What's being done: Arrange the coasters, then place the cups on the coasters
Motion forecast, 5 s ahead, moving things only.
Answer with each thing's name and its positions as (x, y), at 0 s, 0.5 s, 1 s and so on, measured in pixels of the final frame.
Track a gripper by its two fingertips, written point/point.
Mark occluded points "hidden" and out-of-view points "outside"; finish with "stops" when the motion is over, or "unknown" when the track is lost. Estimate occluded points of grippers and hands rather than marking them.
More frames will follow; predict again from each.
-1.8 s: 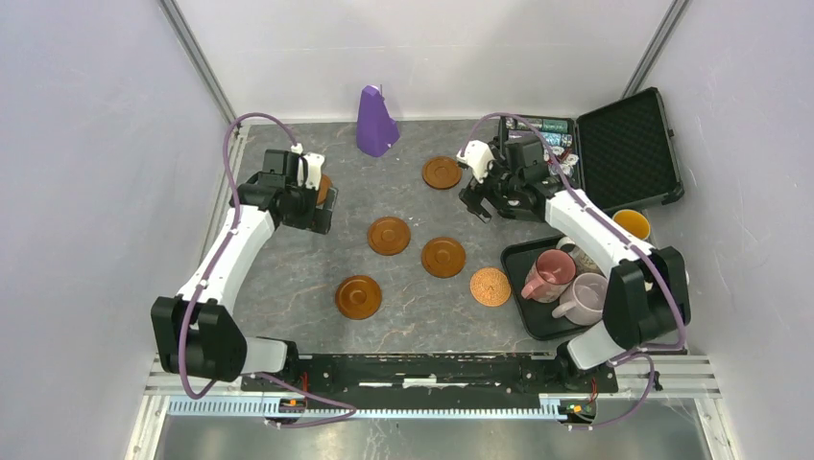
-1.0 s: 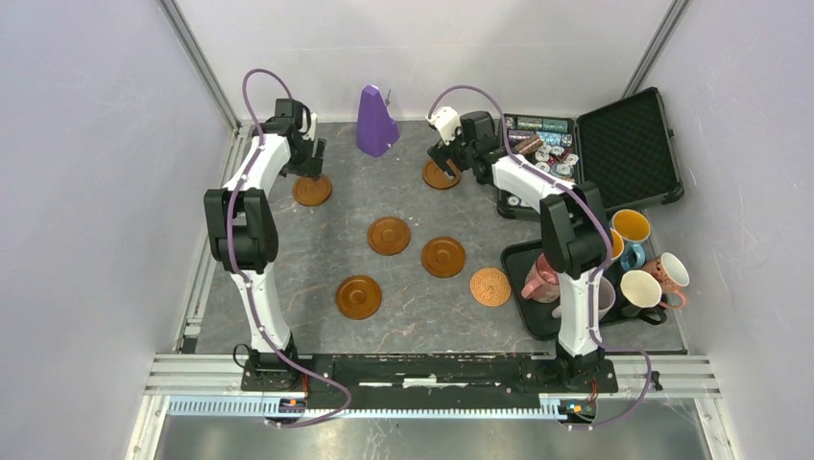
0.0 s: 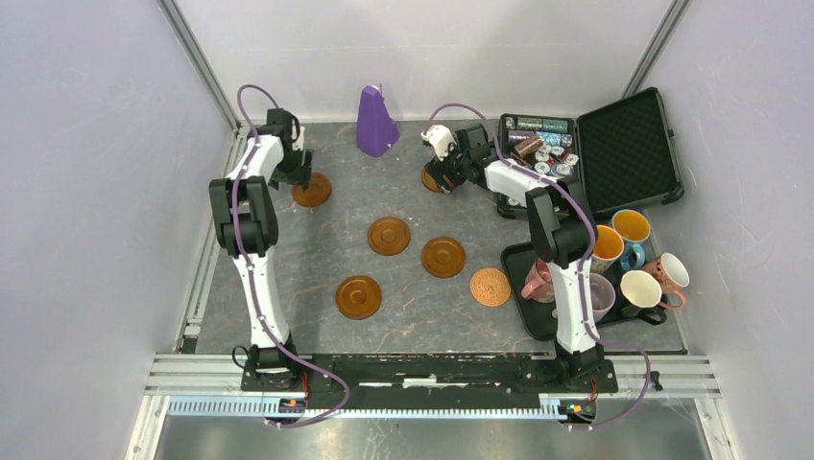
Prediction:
brown wooden coaster: (312, 191) (284, 205) (272, 219) (268, 224) (271, 221) (274, 216) (275, 215) (275, 215) hidden (275, 215) (275, 215)
brown wooden coaster: (439, 177) (419, 201) (384, 209) (358, 214) (345, 215) stops
brown wooden coaster: (389, 235) (389, 235) (386, 241) (384, 244) (384, 244) (384, 244) (384, 244) (384, 245) (397, 234) (416, 221) (421, 215)
robot's left gripper: (278, 189)/(303, 191) (253, 208)/(276, 206) (242, 230)/(264, 227) (248, 229)/(268, 227) (253, 223)/(272, 221) (256, 213)/(280, 208) (253, 205)/(285, 202) (295, 242)/(325, 248) (312, 246)/(338, 259) (322, 249)/(345, 266) (331, 253)/(352, 272)
robot's right gripper: (438, 185)/(454, 166) (407, 206)/(418, 189) (360, 213)/(370, 195) (330, 225)/(339, 208) (316, 231)/(325, 215) (325, 220)/(336, 199) (382, 216)/(394, 195) (386, 232)/(398, 210) (395, 233)/(404, 215) (425, 211)/(436, 196) (421, 208)/(432, 193)

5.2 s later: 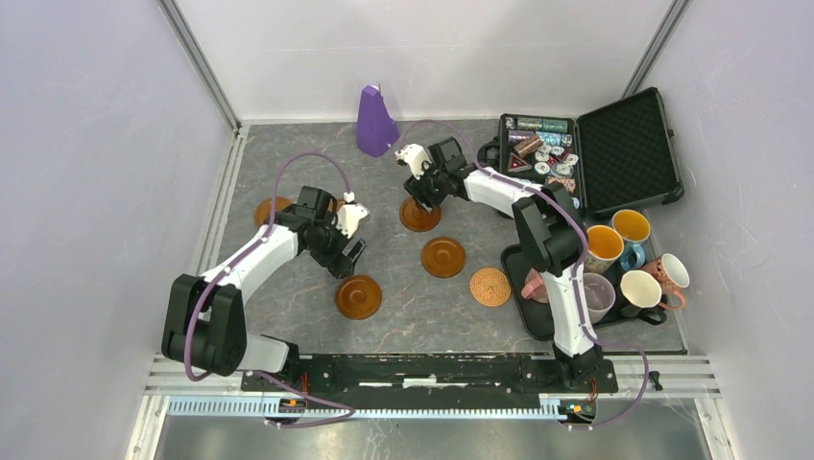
brown wooden coaster: (444, 257) (444, 257) (444, 257) (431, 265) (417, 274) (404, 283) (396, 283) (388, 283) stops
brown wooden coaster: (359, 297) (359, 297) (359, 297) (349, 293) (339, 288) (330, 284) (316, 286) (302, 288) stops
robot's left gripper: (331, 254)/(352, 274) (340, 258)/(358, 280) (341, 269)/(354, 291) (308, 267)/(318, 276) (291, 270)/(306, 280) (306, 269)/(324, 283) (291, 274)/(304, 285) (280, 278)/(294, 288) (279, 274)/(297, 286) (278, 256)/(302, 273) (284, 251)/(307, 268)
robot's right gripper: (419, 204)/(430, 190) (416, 202)/(428, 182) (450, 245)/(460, 223) (449, 257)/(457, 236) (419, 277)/(424, 258) (396, 278)/(401, 260) (382, 277)/(387, 260) (378, 277)/(384, 260) (375, 281)/(382, 260) (393, 261)/(401, 234) (476, 272)/(478, 248)

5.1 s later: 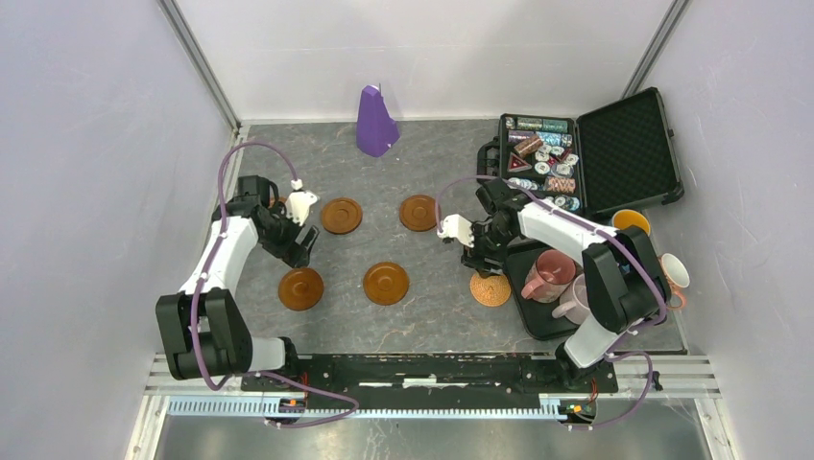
light woven coaster: (490, 287) (486, 288) (471, 291) (465, 289) stops
robot's left gripper: (283, 246)/(307, 263) (283, 246)/(308, 261) (283, 244)/(307, 259) (282, 243)/(307, 258) (282, 243)/(307, 258) (285, 269)/(306, 285) (286, 273)/(302, 286) (287, 272)/(301, 282) (288, 255)/(302, 264) stops
robot's right gripper: (482, 276)/(482, 253) (484, 284)/(484, 267) (466, 285)/(466, 269) (460, 282)/(461, 267) (457, 281)/(458, 266) (453, 282)/(454, 261) (416, 276)/(419, 250) (394, 283)/(399, 260) (383, 268)/(388, 251) (380, 257)/(385, 240) (374, 254)/(380, 238)

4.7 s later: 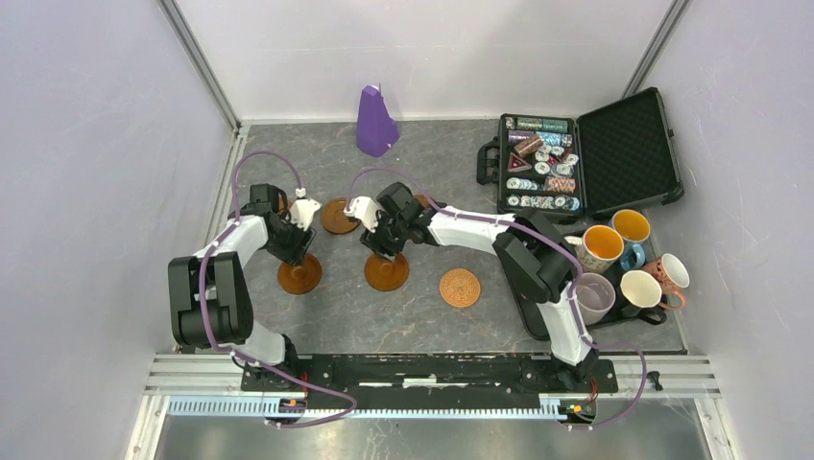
light woven coaster: (460, 288) (460, 288) (460, 288) (460, 288) (460, 288) (460, 288) (458, 287) (451, 282) (445, 277) stops
robot's left gripper: (288, 253)/(302, 262) (287, 252)/(303, 262) (286, 238)/(308, 252) (286, 238)/(309, 252) (286, 237)/(309, 252) (286, 236)/(308, 251) (303, 236)/(322, 252) (355, 237)/(369, 251) (368, 241)/(379, 252) (373, 248)/(381, 258) (370, 253)/(378, 265)
robot's right gripper: (378, 254)/(384, 238) (373, 255)/(378, 239) (371, 255)/(375, 231) (410, 267)/(406, 242) (404, 279)/(398, 256) (403, 280)/(398, 254) (455, 289)/(454, 266) (454, 284)/(455, 267) (439, 271)/(441, 255) stops

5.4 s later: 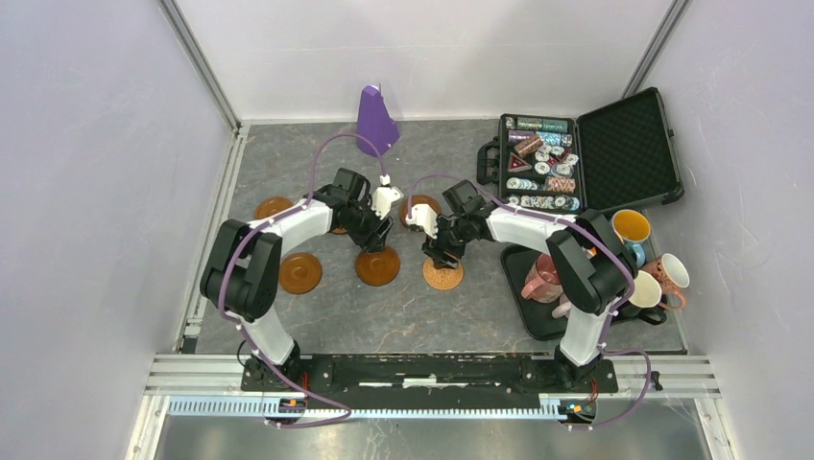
black tray: (584, 282) (584, 282) (584, 282) (584, 282) (584, 282) (584, 282) (584, 282) (572, 285) (563, 287) stops
pink patterned mug: (549, 276) (549, 276) (549, 276) (549, 276) (549, 276) (549, 276) (549, 276) (531, 267) (519, 263) stops
lilac mug: (586, 299) (586, 299) (586, 299) (586, 299) (586, 299) (586, 299) (586, 299) (561, 299) (545, 300) stops
white mug with orange inside: (595, 250) (595, 250) (595, 250) (595, 250) (595, 250) (595, 250) (595, 250) (585, 256) (576, 260) stops
blue mug with yellow inside: (628, 236) (628, 236) (628, 236) (628, 236) hidden hidden (628, 236) (622, 255) (617, 262) stops
black mug with cream inside: (639, 296) (639, 296) (639, 296) hidden (639, 296) (639, 296) (639, 296) (610, 307) (593, 313) stops
salmon floral mug: (666, 276) (666, 276) (666, 276) (666, 276) (666, 276) (666, 276) (666, 276) (646, 302) (631, 320) stops
robot's left gripper: (374, 237)/(384, 250) (375, 248)/(383, 258) (373, 247)/(384, 260) (370, 226)/(387, 247) (435, 235)/(456, 255) (475, 261)/(502, 273) (494, 269)/(515, 278) (495, 253)/(497, 254) (487, 249)/(490, 250) (442, 223)/(473, 239) (466, 246)/(480, 274)
robot's right gripper: (436, 266)/(439, 247) (435, 266)/(439, 246) (439, 273)/(441, 254) (427, 252)/(433, 223) (499, 190)/(523, 162) (541, 181)/(575, 165) (546, 179)/(581, 164) (546, 183)/(581, 168) (546, 183)/(580, 169) (537, 188)/(570, 172) (536, 192)/(567, 174)

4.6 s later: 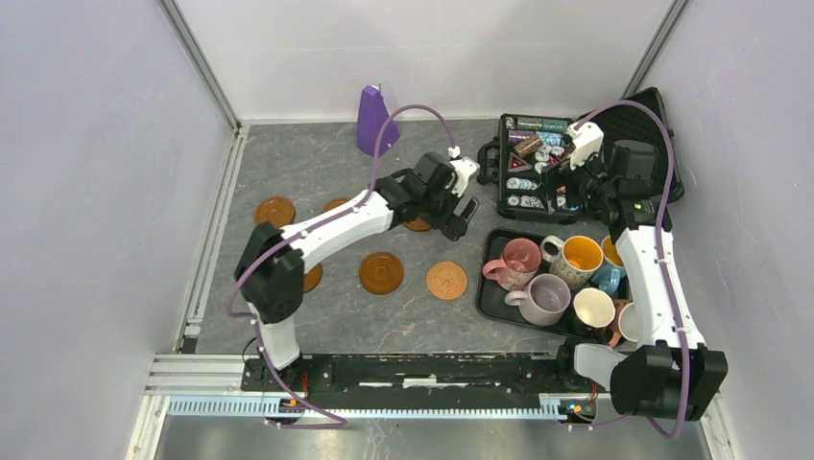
pink patterned mug: (518, 263) (518, 263) (519, 263) (518, 261) (484, 210) (429, 188) (423, 187) (421, 193) stops
robot's left gripper: (439, 213)/(465, 234) (471, 251)/(482, 276) (490, 259)/(498, 278) (496, 265)/(499, 272) (469, 228)/(473, 234) (414, 201)/(419, 205) (406, 200)/(411, 205) (406, 205)/(411, 209) (405, 210)/(409, 214) stops

